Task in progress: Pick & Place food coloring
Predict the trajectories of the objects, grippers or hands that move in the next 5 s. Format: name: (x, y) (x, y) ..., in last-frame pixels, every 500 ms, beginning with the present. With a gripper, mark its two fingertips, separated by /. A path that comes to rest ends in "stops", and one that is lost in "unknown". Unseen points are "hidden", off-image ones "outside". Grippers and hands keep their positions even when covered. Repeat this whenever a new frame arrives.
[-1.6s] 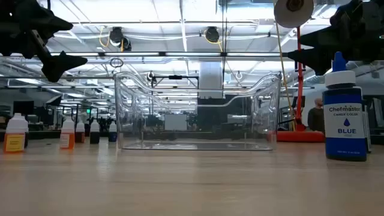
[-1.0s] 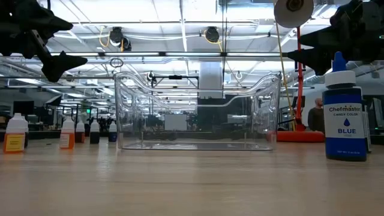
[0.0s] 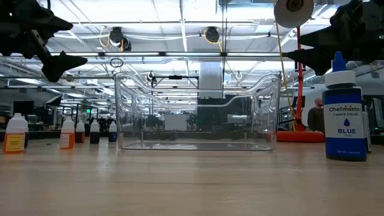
robot's right gripper: (300, 47)/(293, 60) (300, 47)/(293, 60) (300, 47)/(293, 60) (300, 47)/(293, 60) (300, 47)/(293, 60) (300, 45)/(293, 60) (296, 47)/(293, 69) (296, 45)/(293, 66) (297, 3)/(304, 22) (328, 58)/(337, 64) (358, 90)/(366, 91)

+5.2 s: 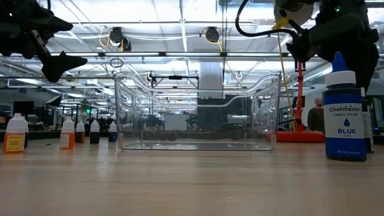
black food coloring bottle: (359, 118) (359, 118) (361, 118) (366, 118) (338, 98) (287, 65) (235, 32) (224, 63) (229, 104) (229, 115) (229, 116)
robot's right gripper: (359, 95)/(367, 96) (355, 96)/(362, 97) (350, 97)/(355, 98) (360, 95)/(365, 97) (360, 96)/(363, 97) (313, 61)/(317, 65) (237, 6)/(241, 12) (222, 49)/(225, 51) (228, 93)/(230, 94) (226, 104)/(229, 105) (222, 79)/(230, 85)

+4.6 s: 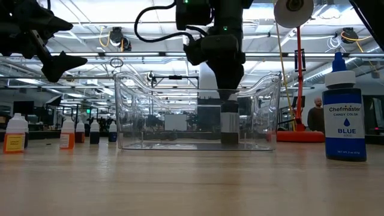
blue food coloring bottle: (344, 113) (344, 113) (344, 113) (344, 113) (344, 113) (344, 113) (344, 113) (344, 113) (345, 113) (345, 113) (296, 76)
robot's right gripper: (225, 104)/(229, 105) (228, 65)/(237, 72) (305, 12)/(317, 25) (326, 28)/(332, 37) (333, 71)/(338, 78) (340, 79)/(346, 84) (336, 81)/(343, 84) (337, 81)/(344, 84) (345, 88)/(352, 91) (341, 85)/(348, 88) (340, 82)/(341, 84)

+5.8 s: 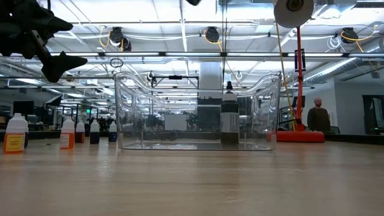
blue food coloring bottle: (198, 0) (211, 35) (224, 71) (237, 106) (231, 108) (232, 113) stops
robot's right gripper: outside (202, 14)/(206, 21) (240, 66)/(242, 68) (240, 88)/(242, 89) (234, 88)/(236, 91) (231, 87)/(235, 91) (267, 36)/(276, 44) outside outside outside outside

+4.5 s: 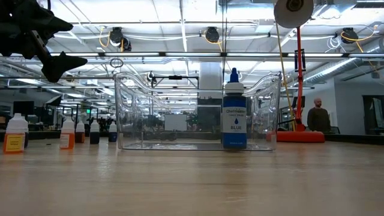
violet food coloring bottle: hidden hidden hidden (324, 27) (208, 4) (202, 16) (203, 48) (205, 80) (208, 99) (212, 98) (220, 100)
robot's right gripper: outside outside outside (323, 0)/(327, 5) outside (207, 2)/(209, 8) (203, 58)/(205, 62) (203, 90)/(204, 91) (215, 83)/(216, 84) (219, 83)/(220, 84) (221, 78)/(223, 80)

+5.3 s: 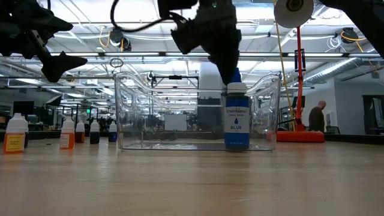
blue food coloring bottle: (237, 112) (237, 112) (237, 112) (237, 112) (237, 112) (237, 112) (237, 112) (237, 112) (237, 112) (237, 112) (224, 114)
violet food coloring bottle: (231, 109) (243, 113) (246, 115) (248, 115) stops
green food coloring bottle: hidden hidden hidden hidden hidden hidden hidden hidden hidden (317, 29) (261, 85)
robot's right gripper: (236, 90)/(237, 92) (248, 95)/(248, 95) (247, 94)/(248, 94) (253, 45)/(261, 55) outside outside outside outside outside (347, 1)/(344, 13) outside

